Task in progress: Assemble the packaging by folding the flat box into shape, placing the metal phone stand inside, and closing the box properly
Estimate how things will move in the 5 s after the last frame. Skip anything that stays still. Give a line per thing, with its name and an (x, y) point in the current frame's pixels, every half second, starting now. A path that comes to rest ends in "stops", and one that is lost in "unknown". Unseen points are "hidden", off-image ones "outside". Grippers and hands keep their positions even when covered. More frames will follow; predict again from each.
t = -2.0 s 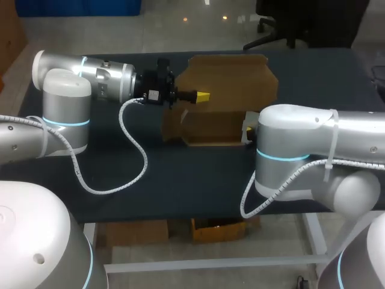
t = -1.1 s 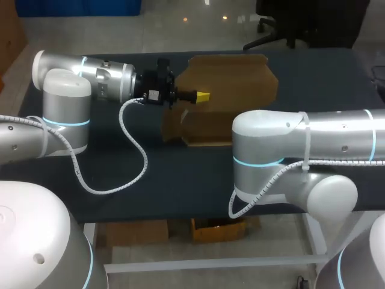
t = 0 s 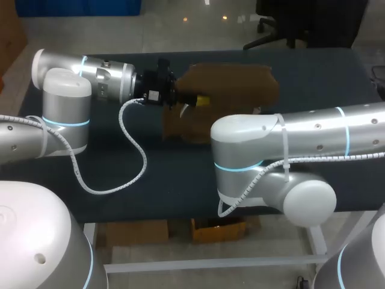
cardboard box: (223, 104) (224, 110) (233, 105) (239, 125) (243, 126) (250, 123) (260, 118) (264, 107) (253, 99) (245, 97) (240, 95)
robot's left gripper: (204, 95) (196, 90) (181, 86) (166, 91) (151, 101) (144, 97) (147, 100) (141, 105) (132, 110) (128, 108) (126, 109)
robot's right gripper: (258, 127) (260, 129) (270, 128) (274, 124) (273, 122) (275, 120) (282, 118) (285, 115) (281, 114) (279, 115) (279, 118)

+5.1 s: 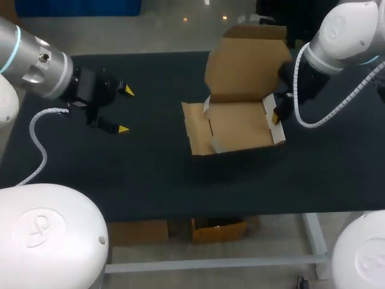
cardboard box: (239, 95) (232, 99) (231, 105) (227, 109) (220, 114) (217, 121) (218, 127) (218, 128) stops
robot's right gripper: (279, 120) (276, 128) (280, 137) (274, 136) (269, 137) (264, 139) (265, 145) (264, 149) (265, 152) stops

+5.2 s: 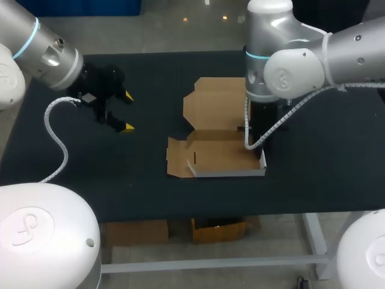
robot's right gripper: (264, 155) (264, 154) (264, 154) (265, 155) (262, 152) (261, 150) (261, 151) (261, 152) (259, 151) (256, 150) (260, 151)

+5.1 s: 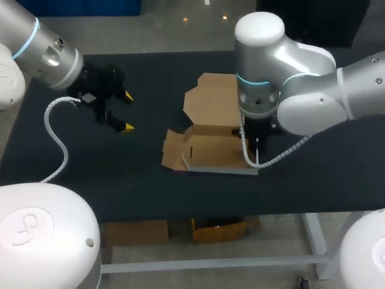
robot's left gripper: (128, 112) (128, 112) (128, 112) (128, 112) (128, 112) (130, 113) (129, 125) (131, 132) (133, 129) (140, 144) (146, 148)

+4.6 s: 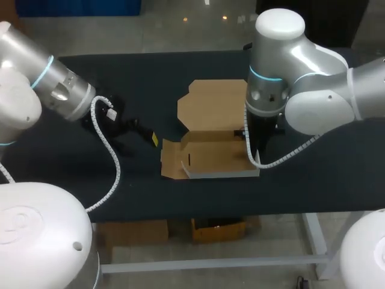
robot's left gripper: (142, 146) (148, 149) (154, 150) (156, 151) (160, 152) (166, 155) (172, 151) (180, 147) (183, 145) (163, 142) (152, 148)

